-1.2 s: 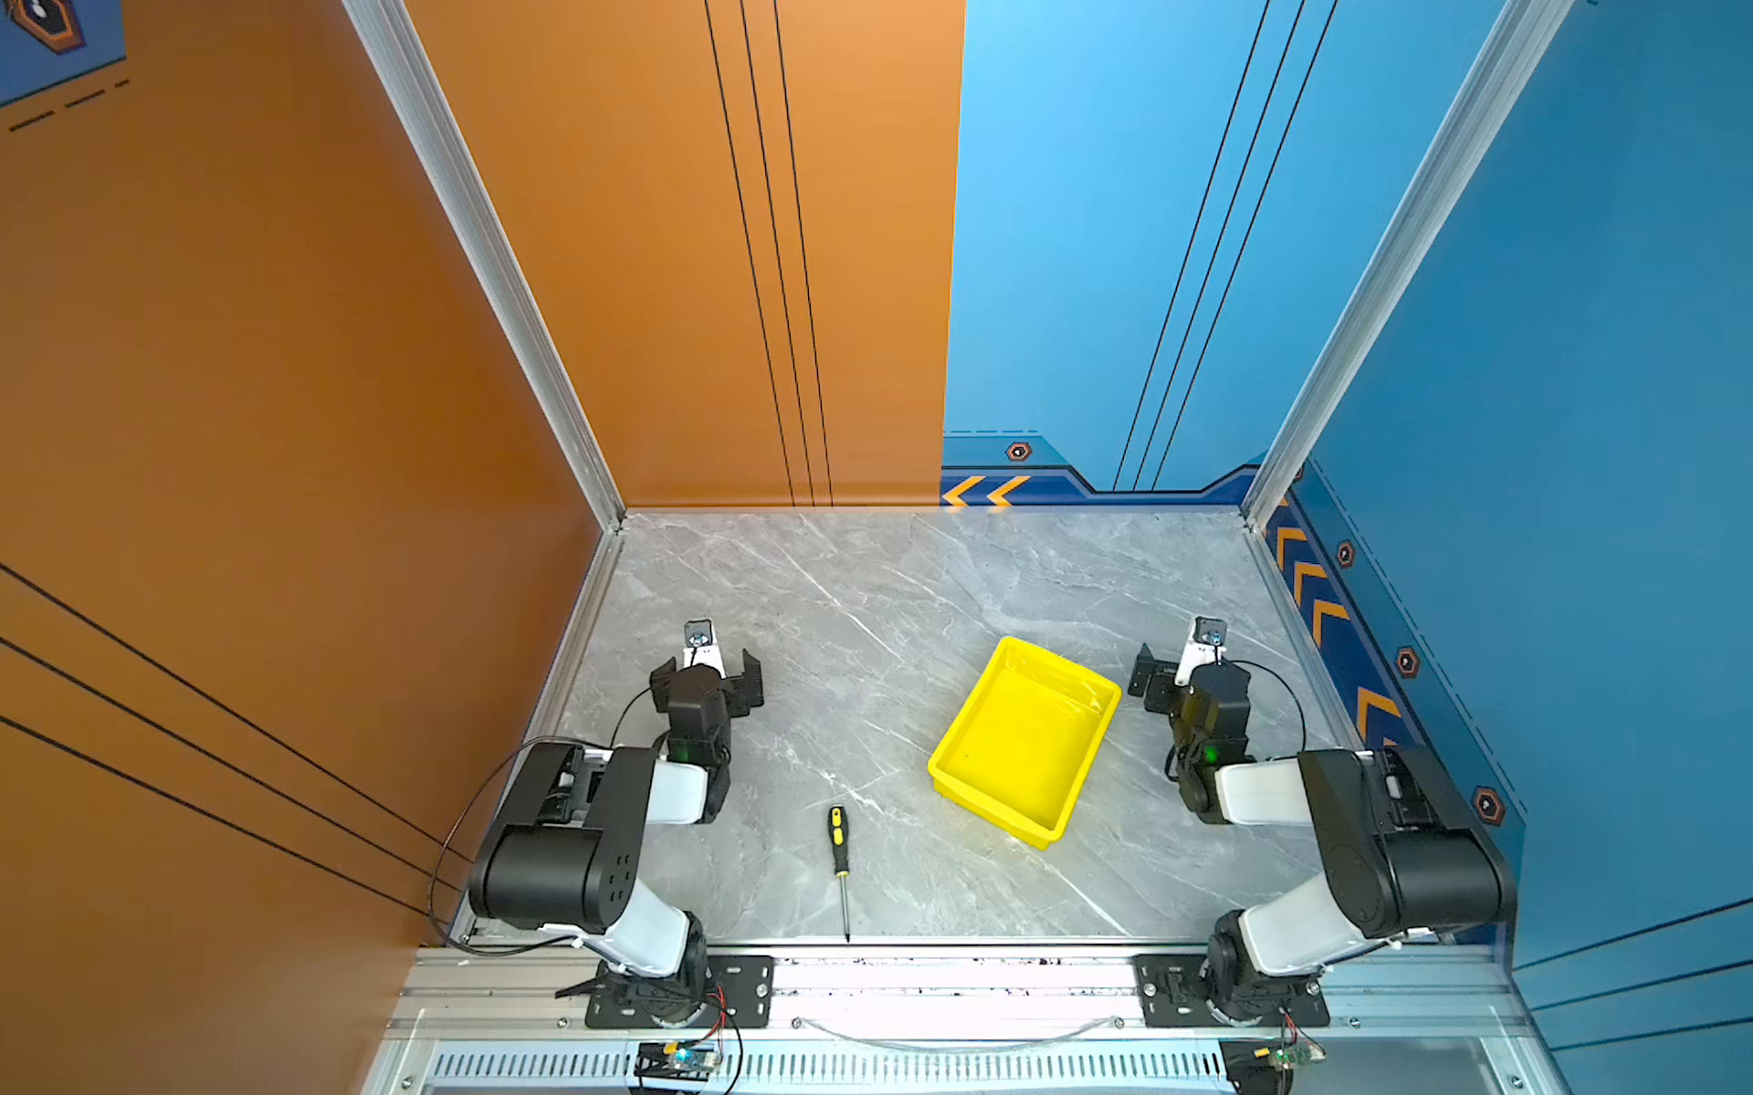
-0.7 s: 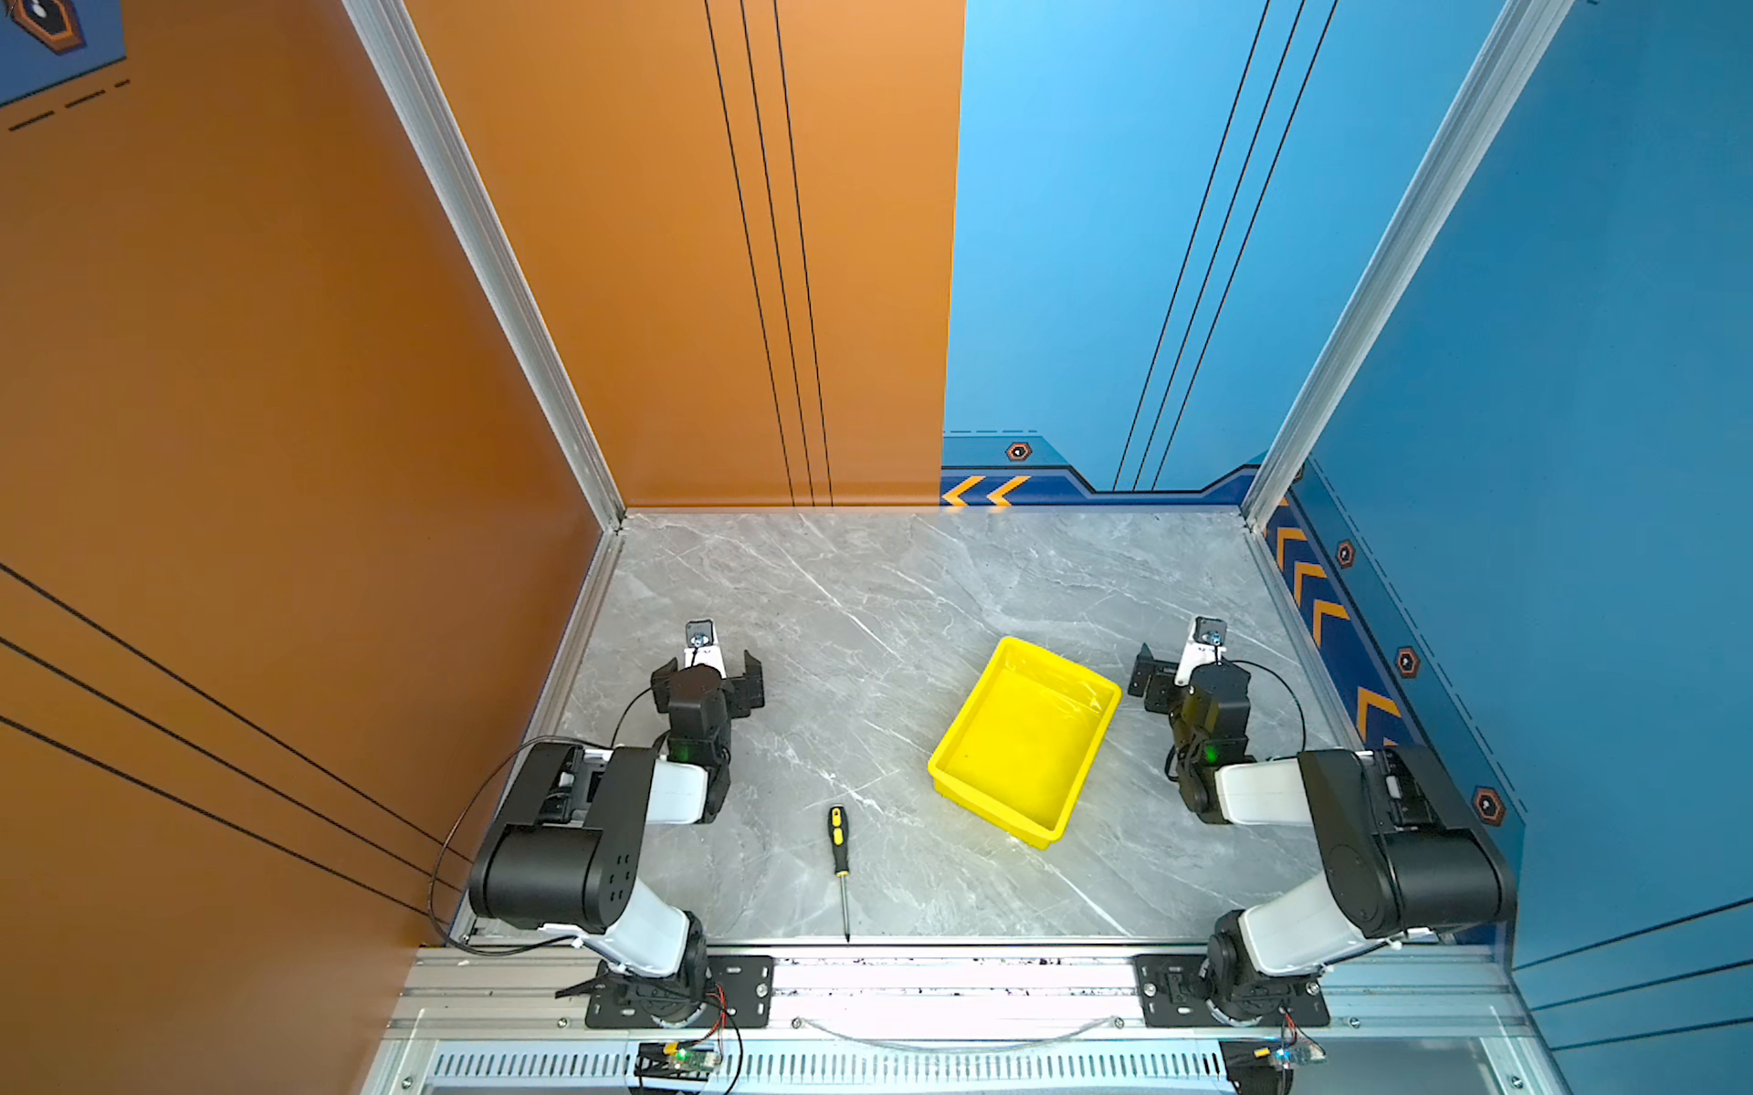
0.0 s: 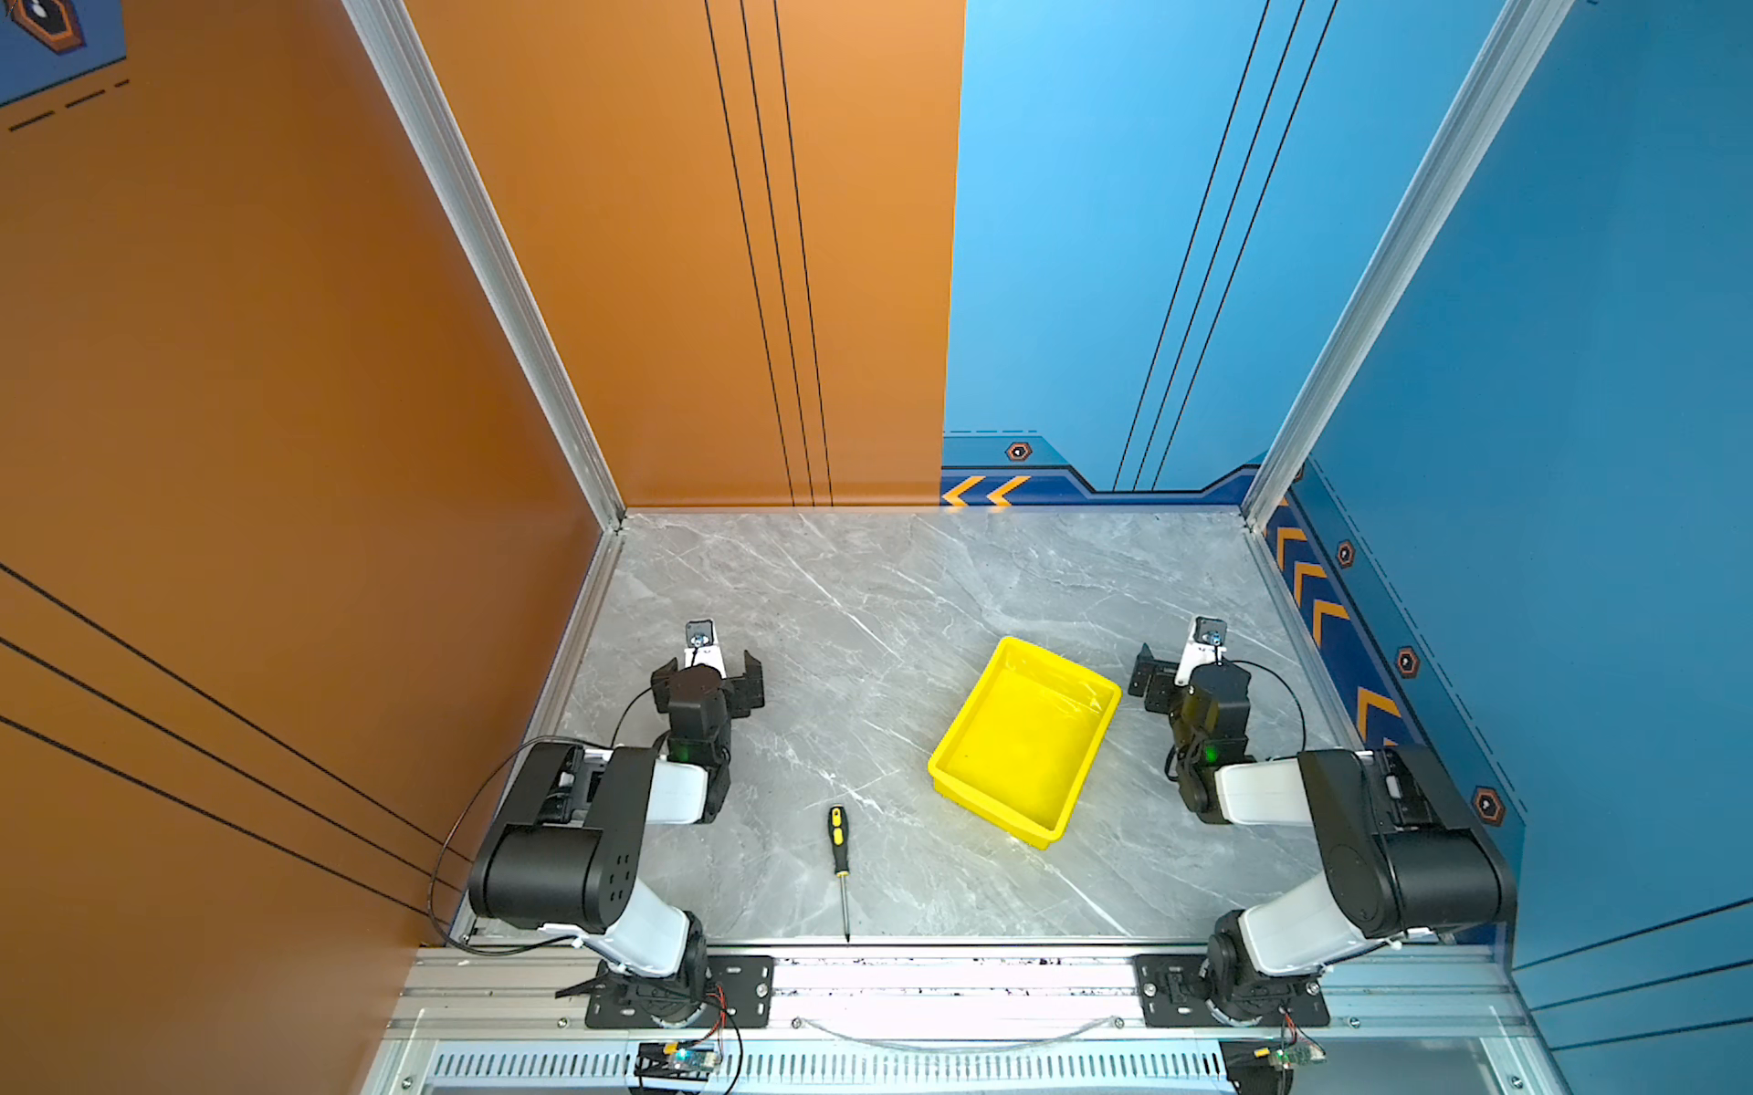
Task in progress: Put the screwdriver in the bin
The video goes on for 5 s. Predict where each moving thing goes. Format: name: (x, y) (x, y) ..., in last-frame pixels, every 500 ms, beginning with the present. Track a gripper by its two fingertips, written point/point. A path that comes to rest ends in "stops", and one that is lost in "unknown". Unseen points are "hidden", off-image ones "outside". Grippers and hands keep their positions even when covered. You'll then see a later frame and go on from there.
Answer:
black and yellow screwdriver: (841, 862) (841, 862) (841, 862) (841, 862) (841, 862) (841, 862) (838, 862) (863, 818) (954, 714) (1018, 707) (1019, 734)
left gripper: (671, 660)/(745, 649) (669, 651)/(754, 638) (666, 641)/(764, 625) (728, 702)/(828, 696) (769, 774)/(859, 774) (798, 822)/(865, 825) (820, 832)/(854, 835) (857, 789)/(879, 793) (954, 687)/(975, 696) (1025, 684)/(1044, 695) (1025, 710)/(1044, 721)
right gripper: (1145, 643)/(1219, 657) (1156, 632)/(1239, 649) (1169, 619)/(1262, 640) (1135, 650)/(1230, 665) (1114, 667)/(1208, 678) (1104, 673)/(1198, 682) (1103, 671)/(1197, 681) (1118, 666)/(1210, 681) (1148, 666)/(1239, 691) (1163, 682)/(1257, 705) (1160, 699)/(1256, 716)

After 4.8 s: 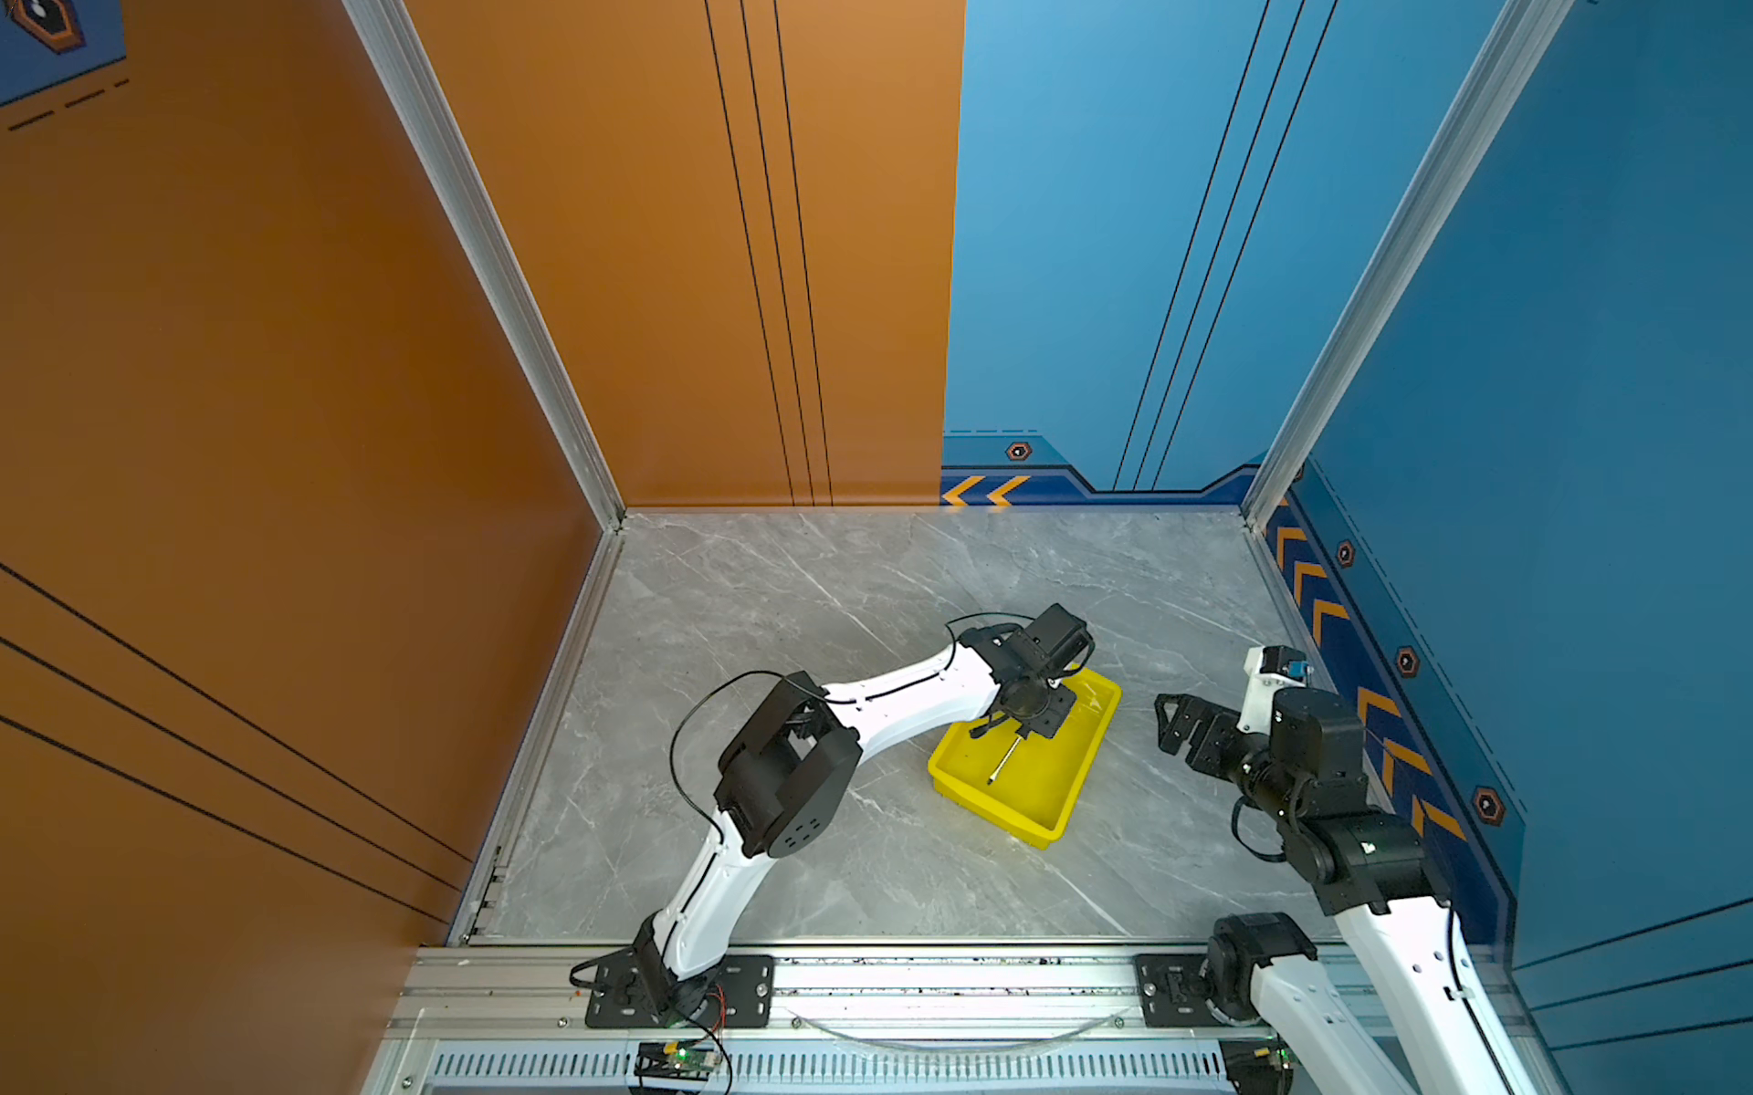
left gripper: (1027, 709)/(1046, 720) (1021, 712)/(1041, 723) (1016, 708)/(1046, 723) (976, 690)/(1034, 705) (829, 662)/(920, 673) (689, 701)/(787, 699) (651, 702)/(751, 688) (625, 719)/(723, 699) (637, 728)/(730, 716) (651, 696)/(735, 682) (664, 679)/(743, 665)
right gripper: (1161, 698)/(1257, 714) (1159, 700)/(1254, 716) (1159, 694)/(1254, 708) (1160, 685)/(1256, 703) (1169, 674)/(1265, 698) (1185, 681)/(1278, 706) (1176, 683)/(1269, 704) (1162, 687)/(1255, 704) (1154, 690)/(1241, 704) (1156, 666)/(1235, 683) (1156, 651)/(1231, 670)

